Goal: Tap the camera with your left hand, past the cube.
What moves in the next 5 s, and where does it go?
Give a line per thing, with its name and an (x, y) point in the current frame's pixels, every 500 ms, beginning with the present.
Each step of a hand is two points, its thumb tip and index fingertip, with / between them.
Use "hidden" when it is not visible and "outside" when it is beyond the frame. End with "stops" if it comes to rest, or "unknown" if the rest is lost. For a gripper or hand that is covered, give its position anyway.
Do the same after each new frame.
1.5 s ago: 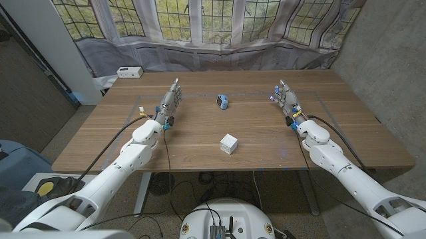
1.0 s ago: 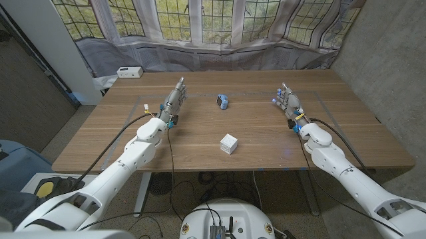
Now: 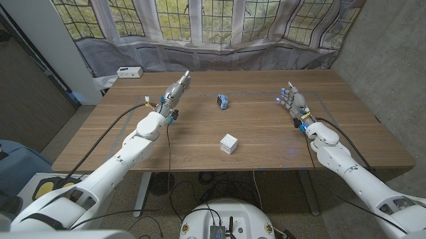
left hand: (188, 71)/(190, 77) (190, 69)/(189, 74) (191, 67)/(189, 70) (193, 64)/(188, 67) (200, 65)/(197, 62) (210, 69)/(204, 62) (217, 72)/(210, 62) (222, 75)/(214, 63) (226, 75)/(216, 66) (229, 76)/(217, 68) (232, 77)/(217, 71)
right hand: (289, 82)/(283, 89) (291, 81)/(284, 87) (292, 79)/(285, 85) (294, 77)/(286, 83) (294, 78)/(286, 83) (294, 79)/(287, 84) (296, 80)/(288, 85) (298, 81)/(290, 86) (300, 83)/(292, 88) stops

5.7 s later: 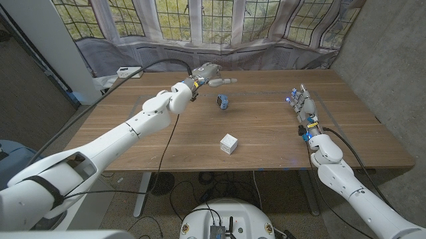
left hand: (236, 80)/(220, 76) (238, 83)/(221, 79) (239, 86)/(223, 83) (240, 90)/(224, 87) (240, 92)/(224, 89) (240, 95)/(224, 91) (240, 97)/(224, 93) stops

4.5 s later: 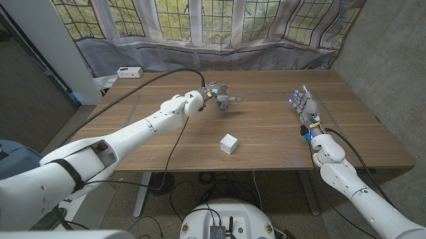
left hand: (240, 99)/(225, 96) (239, 99)/(224, 96) (238, 100)/(223, 96) (238, 100)/(222, 96) (237, 100)/(222, 96) (238, 99)/(222, 95) (238, 98)/(223, 94) (238, 97)/(224, 92) (238, 95)/(224, 89) (237, 93)/(229, 84) (236, 92)/(227, 80)

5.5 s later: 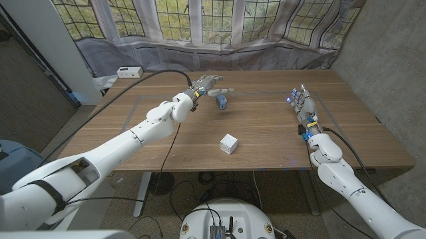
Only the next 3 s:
left hand: (233, 90)/(223, 78) (228, 86)/(217, 76) (223, 84)/(211, 75) (217, 81)/(206, 73) (210, 79)/(199, 72) (200, 76)/(192, 74) (190, 73)/(185, 76)
right hand: (302, 85)/(294, 90) (301, 84)/(293, 90) (299, 84)/(291, 89) (297, 83)/(289, 88) (295, 83)/(288, 87) stops

